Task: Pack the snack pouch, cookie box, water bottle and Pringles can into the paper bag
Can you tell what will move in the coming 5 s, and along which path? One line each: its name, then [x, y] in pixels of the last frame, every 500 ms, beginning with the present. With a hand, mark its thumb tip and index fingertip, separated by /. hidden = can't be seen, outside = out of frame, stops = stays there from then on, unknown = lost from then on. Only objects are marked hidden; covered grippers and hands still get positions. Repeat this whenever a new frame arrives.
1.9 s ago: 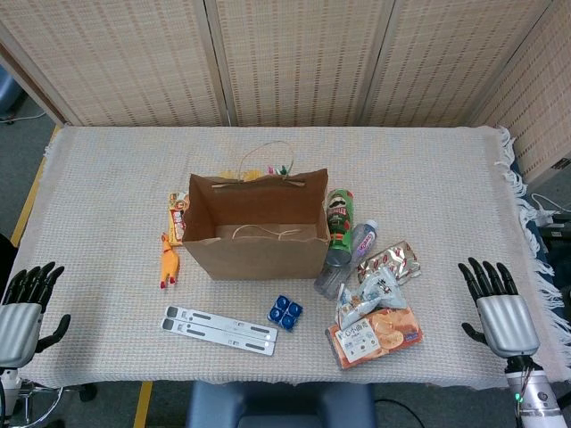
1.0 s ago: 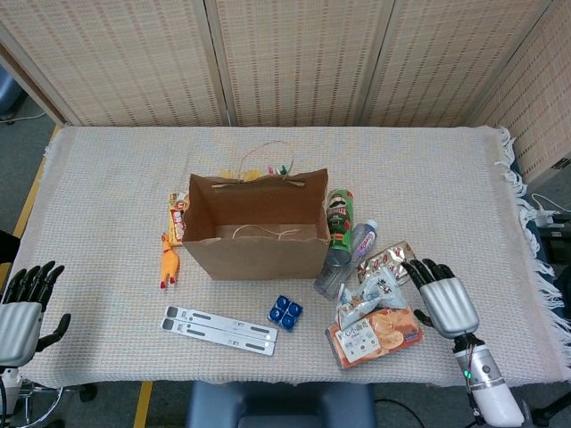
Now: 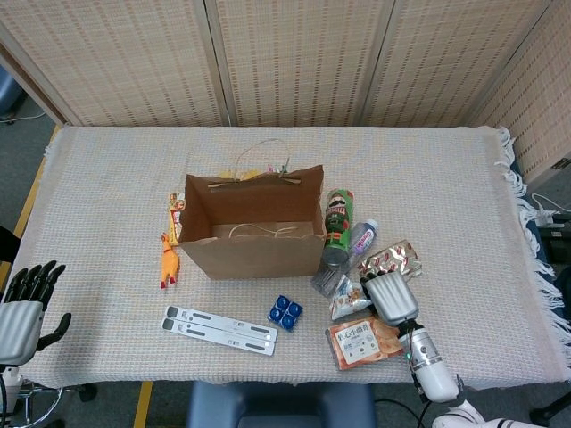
light blue snack pouch: [361, 295] [359, 266] [325, 208] [267, 177] hidden [265, 239] stops
gold and red foil snack pouch: [390, 266] [390, 267] [390, 267] [390, 267] [390, 267] [390, 267] [390, 267] [390, 267] [385, 273] [400, 258] [391, 216]
right robot hand: [369, 307]/[361, 281] [377, 284]/[375, 264] [347, 230]/[343, 204] [286, 201]/[274, 167] [279, 222]/[255, 160] [342, 215]/[329, 142] [423, 281]/[403, 222] [406, 289]/[388, 237] [396, 285]/[384, 253] [412, 269]/[403, 241] [407, 229]/[399, 196]

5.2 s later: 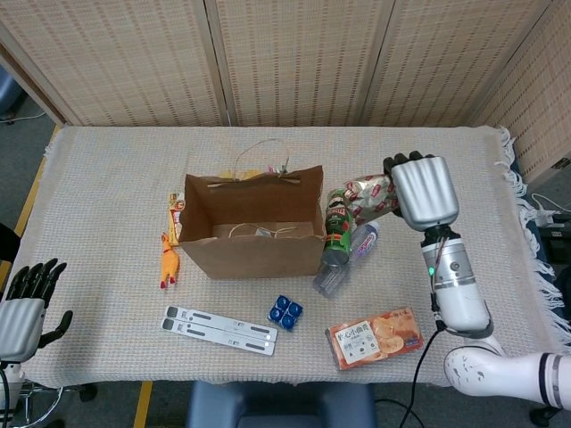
gold and red foil snack pouch: [377, 195] [282, 195] [284, 204] [283, 226] [285, 226] [285, 226] [285, 226] [285, 226] [285, 226] [285, 226] hidden
orange cookie box: [375, 338] [375, 338] [375, 338] [375, 338] [375, 338] [375, 338] [375, 338] [374, 337] [367, 329] [332, 290] [279, 231]
right robot hand: [395, 210]/[386, 174] [295, 210]/[285, 166] [290, 213]/[270, 141] [339, 235]/[314, 163] [411, 269]/[385, 210] [393, 331]/[359, 276] [396, 355]/[355, 302] [389, 362]/[350, 314] [376, 351]/[346, 308] [340, 316]/[316, 264] [288, 263]/[268, 197]

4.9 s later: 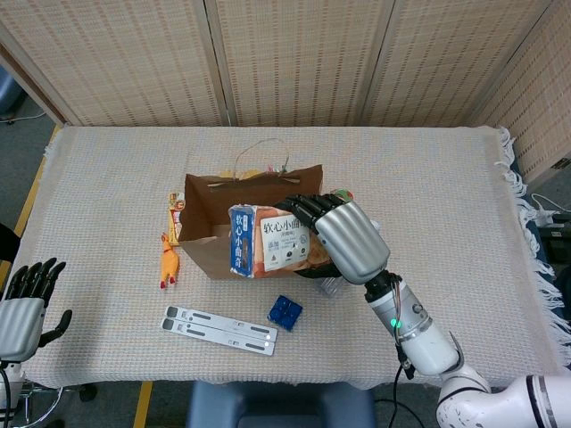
orange cookie box: [287, 239] [246, 198] [241, 186] [257, 194] [259, 222] [259, 235] stops
clear water bottle: [345, 259] [345, 259] [345, 259] [345, 259] [345, 259] [345, 259] [345, 259] [345, 259] [345, 259] [345, 260] [354, 283]
right robot hand: [297, 271]/[276, 205] [252, 231]/[239, 166] [244, 222]/[234, 154] [260, 226]/[252, 167] [280, 233]/[267, 165] [335, 246]/[317, 182] [394, 283]/[366, 230] [386, 285]/[358, 236] [379, 277]/[352, 230] [377, 273]/[351, 233] [397, 298]/[370, 261]

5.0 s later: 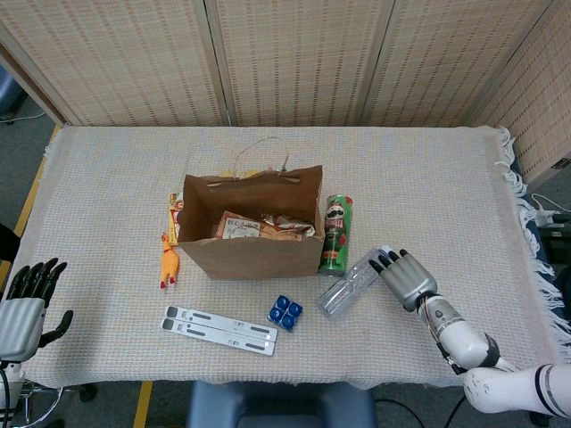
clear water bottle: [354, 283] [354, 284] [356, 289] [361, 293] [358, 266] [321, 214] [261, 201] [253, 207] [277, 201] [287, 197] [287, 197]
right robot hand: [397, 298]/[370, 261] [398, 301]/[361, 254] [375, 303]/[348, 269] [369, 304]/[352, 279] [371, 280]/[356, 247] [335, 232]/[328, 193] [282, 222]/[273, 180] [285, 227]/[274, 182] [336, 224]/[322, 163] [403, 251]/[374, 197] [371, 263]/[344, 225]

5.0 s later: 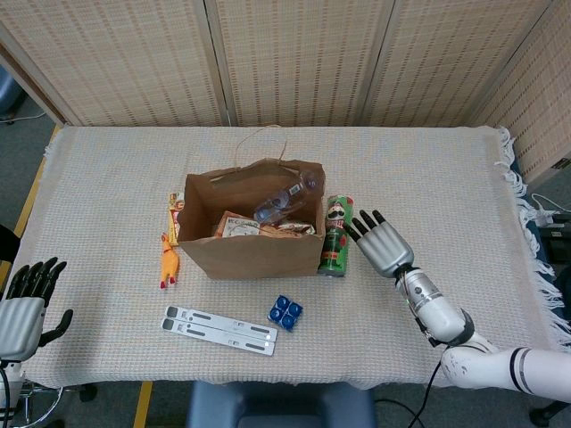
green Pringles can: [335, 235] [335, 235] [335, 236] [345, 249] [343, 251] [343, 250] [342, 248] [343, 243] [360, 234] [371, 184] [317, 152]
right robot hand: [371, 263]/[344, 225] [348, 250]/[330, 216] [337, 250]/[326, 217] [365, 263]/[348, 231] [388, 265]/[362, 236] [369, 258]/[342, 247] [354, 259]/[329, 254] [354, 256]/[327, 250] [372, 248]/[338, 246] [391, 198]/[349, 204] [340, 182]/[288, 185]

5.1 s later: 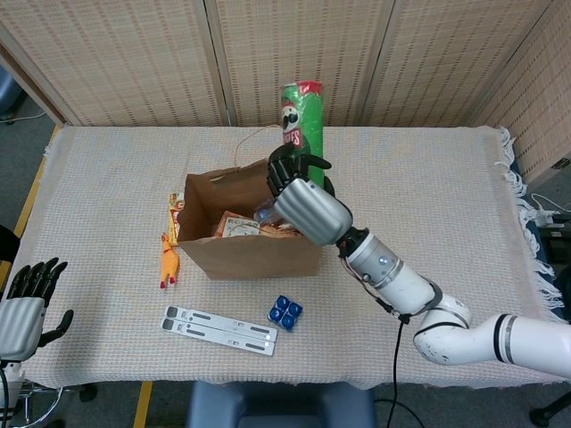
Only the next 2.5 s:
green Pringles can: [303, 146] [286, 168] [269, 184] [277, 201] stops
right robot hand: [327, 181]/[272, 183] [312, 194]/[256, 193] [300, 200]/[234, 191] [300, 200]/[234, 194] [329, 220]/[287, 203] [410, 275]/[385, 226]

